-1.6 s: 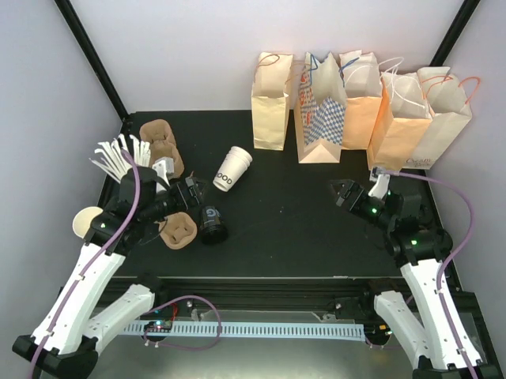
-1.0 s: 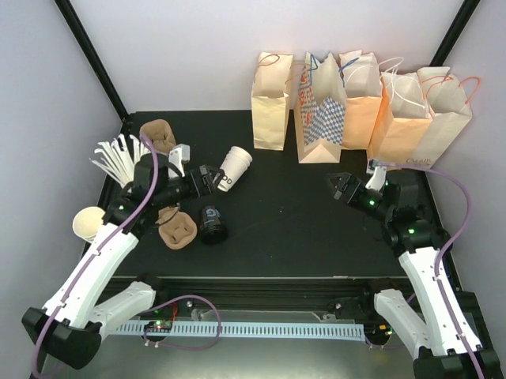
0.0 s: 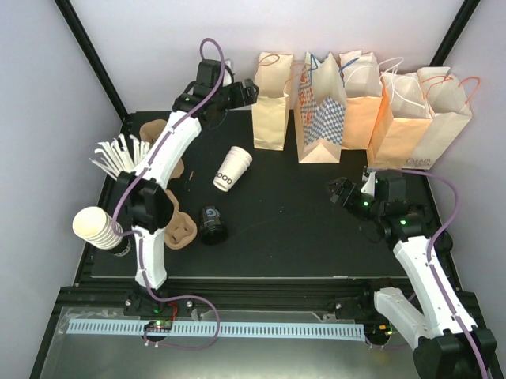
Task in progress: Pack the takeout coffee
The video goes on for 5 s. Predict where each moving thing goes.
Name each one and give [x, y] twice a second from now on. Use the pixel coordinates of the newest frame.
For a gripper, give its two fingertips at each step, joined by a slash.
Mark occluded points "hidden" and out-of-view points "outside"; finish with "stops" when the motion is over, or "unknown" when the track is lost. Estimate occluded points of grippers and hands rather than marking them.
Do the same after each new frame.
cream paper bag with orange handles: [271, 101] [272, 101] [273, 97] [266, 102] [264, 151] [298, 199] [312, 203] [309, 187] [307, 171] [303, 165] [300, 162]
robot's left gripper: [234, 97]/[259, 91] [247, 98]/[261, 94] [253, 91]/[253, 91] [241, 83]/[242, 83] [225, 148]/[225, 148] [255, 188]/[255, 188] [276, 198]/[276, 199] [255, 166]/[255, 166] [261, 157]/[276, 166] [179, 137]/[213, 137] [157, 202]/[185, 189]
robot's right gripper: [325, 185]/[345, 199] [332, 174]/[356, 186] [332, 173]/[358, 184] [334, 157]/[360, 169] [333, 158]/[357, 173] [357, 164]/[387, 175] [364, 188]/[393, 198] [361, 176]/[392, 190] [363, 168]/[394, 181] [353, 155]/[383, 164] [293, 166]/[321, 155]

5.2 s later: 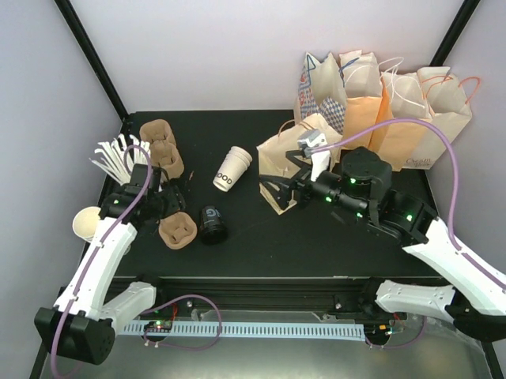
black paper cup with lettering: [213, 225] [213, 225] [213, 225] [213, 225] [213, 225] [214, 225] [216, 224] [224, 218] [233, 209] [239, 203] [242, 200]
brown pulp cup carrier: [170, 219] [170, 219] [169, 220] [168, 220] [168, 220] [172, 220] [176, 220] [177, 220] [178, 220] [183, 219] [191, 218]
brown pulp cup carrier: [170, 220] [170, 221] [169, 221] [168, 221] [168, 221] [172, 221] [176, 221] [177, 221] [178, 221] [183, 221] [191, 219]
robot's left gripper: [163, 210]/[183, 200] [177, 223]/[191, 214] [181, 221]/[188, 216] [179, 216]/[181, 214] [180, 220]/[188, 214] [184, 219]/[187, 217] [181, 220]/[182, 219] [182, 224]/[189, 219] [182, 227]/[203, 221] [191, 230]/[210, 226] [221, 216]/[233, 207]
robot's right gripper: [261, 176]/[288, 153] [237, 191]/[261, 162] [236, 194]/[259, 163] [237, 199]/[259, 170] [241, 200]/[264, 173] [246, 196]/[270, 170] [238, 201]/[263, 176] [215, 217]/[239, 199] [217, 223]/[242, 208] [228, 235]/[254, 225] [239, 227]/[265, 219]

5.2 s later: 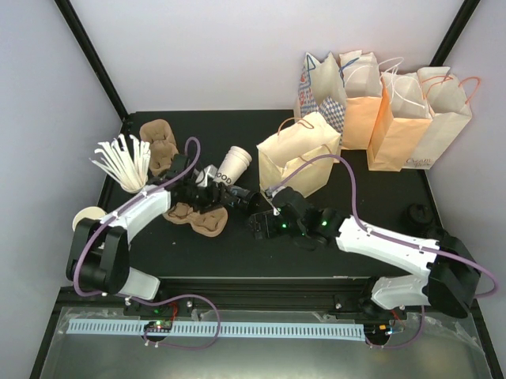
brown pulp cup carrier: [195, 216] [195, 216] [196, 216] [204, 216] [213, 219] [219, 220] [221, 221] [220, 220] [219, 220] [217, 219] [216, 212]
brown pulp cup carrier: [195, 218] [195, 218] [196, 218] [204, 218] [213, 220] [219, 222] [221, 222] [220, 221] [219, 221] [218, 221] [224, 222]
robot's left gripper: [223, 205]/[237, 199] [217, 219]/[231, 223] [219, 224]/[224, 226] [227, 222]/[232, 223] [240, 229]/[244, 228] [244, 227]/[248, 227] [244, 227]/[248, 226] [244, 226]/[247, 225] [243, 224]/[246, 223] [239, 225]/[242, 224] [237, 216]/[240, 216]
robot's right gripper: [247, 223]/[273, 216] [255, 214]/[282, 209] [256, 212]/[283, 207] [248, 219]/[273, 217] [252, 221]/[262, 227] [252, 220]/[258, 226] [250, 220]/[256, 225] [250, 219]/[254, 225] [250, 218]/[254, 224] [247, 219]/[252, 225] [253, 231]/[261, 237]

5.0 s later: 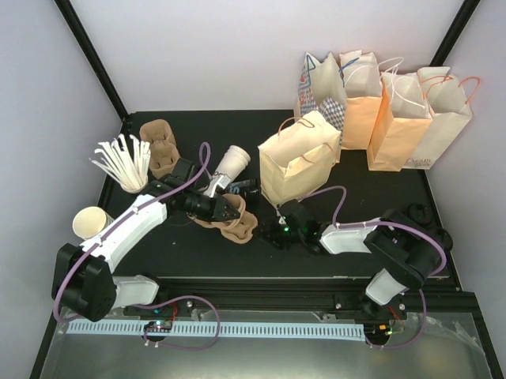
robot's left gripper: [236, 216]/[239, 216] [238, 220]/[242, 220] [240, 221]/[243, 221] [240, 222]/[243, 222] [240, 223]/[243, 223] [241, 224]/[244, 224] [243, 224]/[246, 223] [244, 224]/[246, 224] [244, 223]/[247, 223] [241, 219]/[245, 218] [238, 214]/[242, 214]
robot's right gripper: [253, 231]/[261, 237] [247, 218]/[259, 225] [247, 217]/[253, 221] [246, 217]/[250, 220] [246, 217]/[250, 221] [245, 214]/[248, 218] [248, 216]/[250, 219] [248, 217]/[249, 218] [250, 218]/[250, 218] [251, 225]/[252, 225] [252, 226]/[252, 226]

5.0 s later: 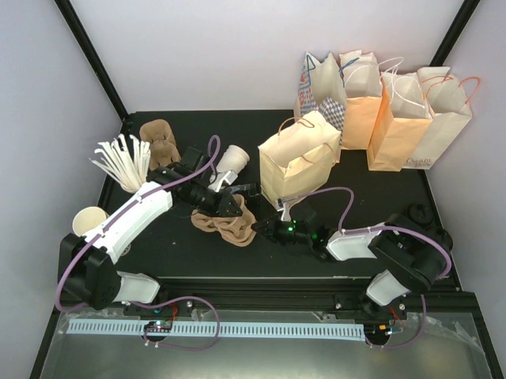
brown pulp cup carrier: [219, 214] [221, 223] [218, 221] [217, 221] [214, 220] [214, 214] [216, 198] [235, 215] [274, 242] [301, 254] [323, 265]
brown pulp cup carrier: [224, 226] [221, 225] [219, 224] [219, 225] [215, 227] [218, 227] [218, 226] [218, 226] [218, 226] [217, 226] [210, 225]
robot's left gripper: [238, 214]/[242, 214] [231, 213]/[244, 215] [210, 212]/[234, 221] [213, 217]/[228, 223] [210, 218]/[220, 221] [211, 214]/[222, 214] [208, 193]/[219, 194] [232, 213]/[241, 214] [269, 236]/[280, 243] [282, 239]/[305, 249] [249, 239]/[271, 242]
robot's right gripper: [252, 226]/[252, 226] [251, 225]/[251, 225] [249, 225]/[249, 225] [248, 225]/[249, 225] [248, 226]/[249, 226] [250, 228]/[250, 228] [247, 225]/[257, 229] [259, 213]/[277, 213] [306, 204]/[335, 207] [316, 208]/[346, 212] [316, 212]/[345, 217]

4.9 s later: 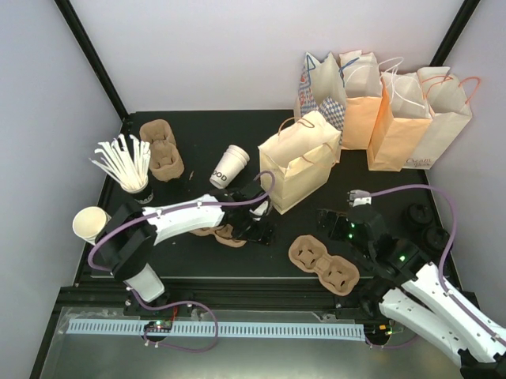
brown pulp cup carrier: [323, 265] [323, 265] [323, 265] [323, 265] [311, 255] [311, 255] [306, 249] [301, 240] [303, 220] [312, 179] [308, 144]
brown pulp cup carrier: [216, 227] [178, 214] stops
robot's left gripper: [253, 239]/[275, 243] [210, 231]/[233, 230] [208, 219]/[234, 219] [205, 209]/[231, 209] [217, 197]/[239, 202] [217, 185]/[240, 190] [212, 182]/[236, 187] [211, 181]/[235, 186] [221, 171]/[243, 172] [259, 164]/[278, 154] [266, 162]/[269, 161]
robot's right gripper: [317, 211]/[346, 216] [313, 238]/[343, 247] [318, 251]/[344, 267] [313, 253]/[332, 266] [303, 242]/[318, 248] [304, 247]/[326, 255] [304, 250]/[321, 257] [302, 247]/[313, 251] [293, 213]/[303, 212] [309, 168]/[320, 165] [305, 136]/[315, 134]

